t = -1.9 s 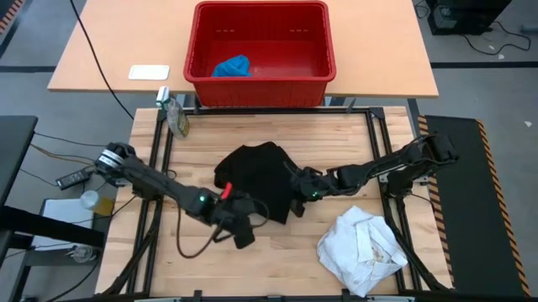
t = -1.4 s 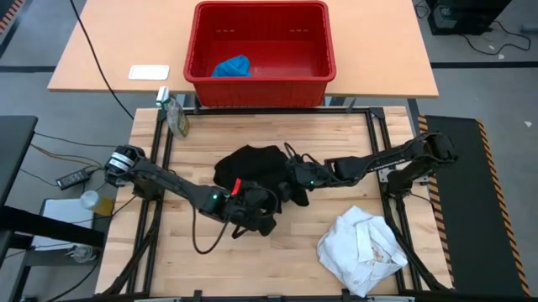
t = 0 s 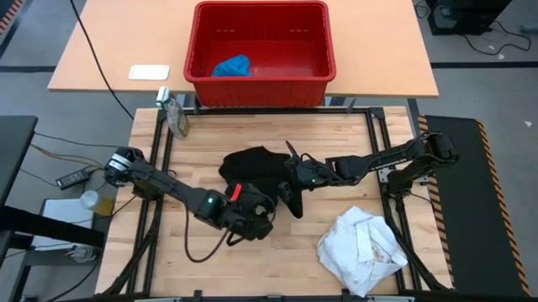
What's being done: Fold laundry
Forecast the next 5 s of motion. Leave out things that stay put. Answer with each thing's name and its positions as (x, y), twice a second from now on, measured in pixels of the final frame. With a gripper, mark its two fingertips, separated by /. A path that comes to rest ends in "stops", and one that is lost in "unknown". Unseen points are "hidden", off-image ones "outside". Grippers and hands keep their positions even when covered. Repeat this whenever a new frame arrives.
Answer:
black garment: (261, 179) (260, 175) (259, 177) (259, 179) (263, 182) (270, 195) (269, 198) (267, 200) (265, 192) (269, 176) (274, 172)
robot's left gripper: (260, 196)/(271, 210) (249, 198)/(260, 212) (252, 190)/(264, 203) (257, 179)/(266, 189) (252, 188)/(252, 188) (253, 225)/(253, 225) (252, 227)/(252, 228) (236, 203)/(237, 203) (242, 180)/(242, 180) (249, 162)/(249, 162) (258, 156)/(258, 156)
robot's right gripper: (272, 186)/(273, 186) (267, 179)/(267, 179) (266, 175)/(266, 175) (266, 175)/(266, 175) (269, 196)/(269, 195) (289, 216)/(288, 214) (300, 224)/(297, 209) (298, 232)/(296, 215) (278, 233)/(278, 212) (267, 231)/(269, 211) (265, 221)/(272, 203)

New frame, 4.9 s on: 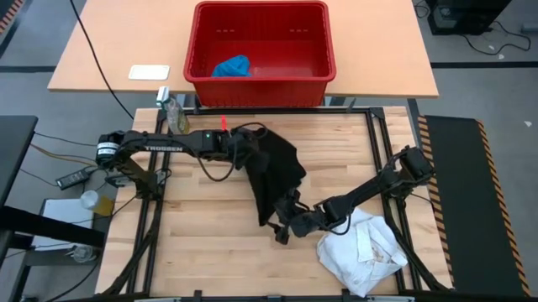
black garment: (273, 173) (275, 169) (276, 164) (278, 181) (280, 211) (281, 215) (277, 210) (274, 204) (273, 202) (269, 200) (268, 195)
robot's left gripper: (256, 156)/(256, 157) (260, 151)/(261, 151) (261, 148)/(261, 148) (257, 158)/(257, 158) (245, 209)/(245, 209) (256, 191)/(256, 192) (251, 183)/(251, 183) (248, 179)/(250, 182) (243, 169)/(247, 182) (252, 189)/(253, 200) (256, 196)/(257, 207)
robot's right gripper: (264, 222)/(270, 203) (273, 220)/(281, 202) (275, 203)/(286, 189) (281, 214)/(281, 213) (302, 243)/(302, 242) (306, 237)/(306, 237) (305, 220)/(305, 220) (301, 210)/(301, 210) (300, 211)/(300, 211) (291, 205)/(291, 205) (291, 196)/(291, 196)

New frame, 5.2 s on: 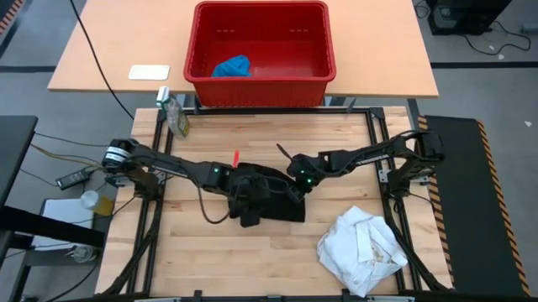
black garment: (268, 195) (263, 193) (258, 193) (256, 193) (255, 193) (261, 198) (266, 201) (266, 201) (266, 201) (268, 203) (275, 206)
robot's left gripper: (262, 196)/(263, 207) (255, 196)/(256, 206) (244, 197)/(246, 207) (259, 194)/(259, 205) (237, 191)/(239, 200) (215, 189)/(215, 199) (226, 194)/(230, 201) (226, 190)/(236, 195) (221, 193)/(233, 199) (231, 194)/(242, 201) (239, 199)/(249, 206)
robot's right gripper: (288, 197)/(289, 197) (290, 196)/(292, 193) (307, 188)/(312, 182) (272, 193)/(273, 183) (275, 199)/(277, 191) (283, 206)/(284, 198) (286, 195)/(287, 187) (284, 207)/(284, 197) (280, 208)/(281, 198) stops

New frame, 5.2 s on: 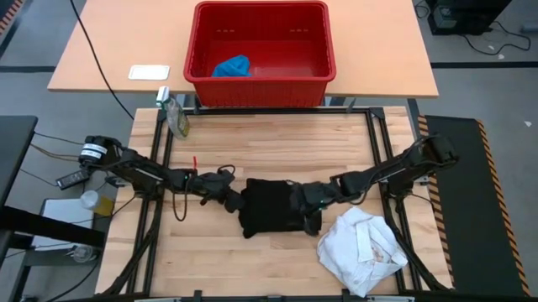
black garment: (278, 207) (278, 207) (279, 208) (280, 208) (281, 206) (274, 213) (275, 215) (274, 216) (278, 212) (286, 206) (287, 199)
robot's left gripper: (242, 197)/(250, 205) (240, 198)/(248, 207) (244, 199)/(252, 208) (256, 207)/(257, 209) (258, 203)/(258, 205) (250, 212)/(250, 214) (251, 212)/(250, 214) (251, 206)/(252, 209) (246, 198)/(248, 206) (236, 194)/(236, 201) (244, 226)/(244, 232)
robot's right gripper: (286, 224)/(283, 213) (285, 227)/(283, 216) (283, 225)/(282, 215) (282, 224)/(281, 214) (287, 212)/(286, 203) (279, 200)/(276, 185) (277, 211)/(267, 196) (279, 218)/(274, 210) (281, 210)/(281, 209) (290, 205)/(289, 205) (284, 198)/(284, 198)

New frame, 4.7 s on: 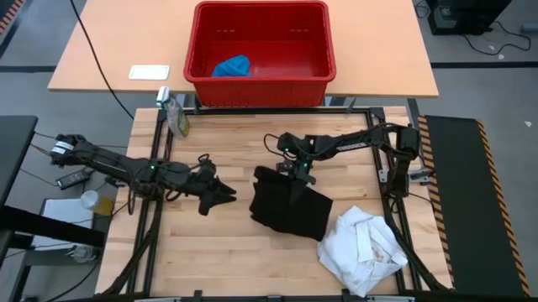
black garment: (289, 204) (286, 196) (286, 195) (285, 194) (288, 195) (291, 197) (294, 200) (324, 207) (356, 205) (369, 206) (365, 228)
robot's left gripper: (236, 194)/(236, 200) (249, 241)/(250, 245) (266, 224)/(267, 223) (272, 216)/(274, 214) (271, 210)/(274, 210) (274, 200)/(278, 202) (283, 208)/(284, 209) (312, 214)/(312, 218) (348, 216)/(348, 219) (361, 227)/(360, 230) (347, 260)/(345, 266)
robot's right gripper: (290, 204)/(289, 204) (283, 196)/(283, 195) (282, 196)/(282, 195) (281, 195)/(281, 195) (283, 194)/(283, 194) (284, 196)/(284, 196) (298, 203)/(297, 203) (336, 221)/(335, 220) (373, 221)/(373, 220) (387, 219)/(387, 219) (383, 235)/(382, 234)

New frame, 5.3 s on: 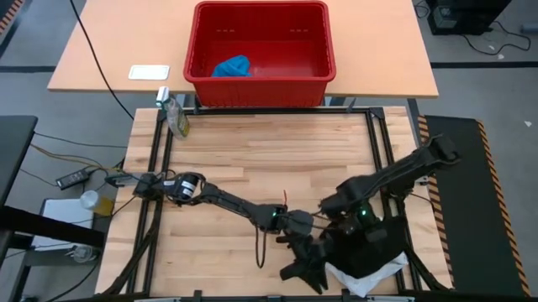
black garment: (363, 246) (357, 247) (356, 243) (356, 243) (356, 242) stops
robot's left gripper: (325, 293)/(319, 297) outside outside outside (293, 272)/(288, 280) (280, 227)/(277, 235) (276, 194)/(275, 203) (276, 179)/(276, 188) (274, 179)/(274, 188) (275, 181)/(274, 190) (272, 185)/(271, 194)
robot's right gripper: (383, 252)/(382, 252) (375, 253)/(374, 252) (367, 245)/(362, 238) (361, 235)/(357, 222) (340, 226)/(333, 209) (348, 254)/(337, 237) (346, 259)/(339, 246) (332, 235)/(332, 225) (333, 232)/(335, 226) (335, 224)/(341, 220) (337, 210)/(344, 203)

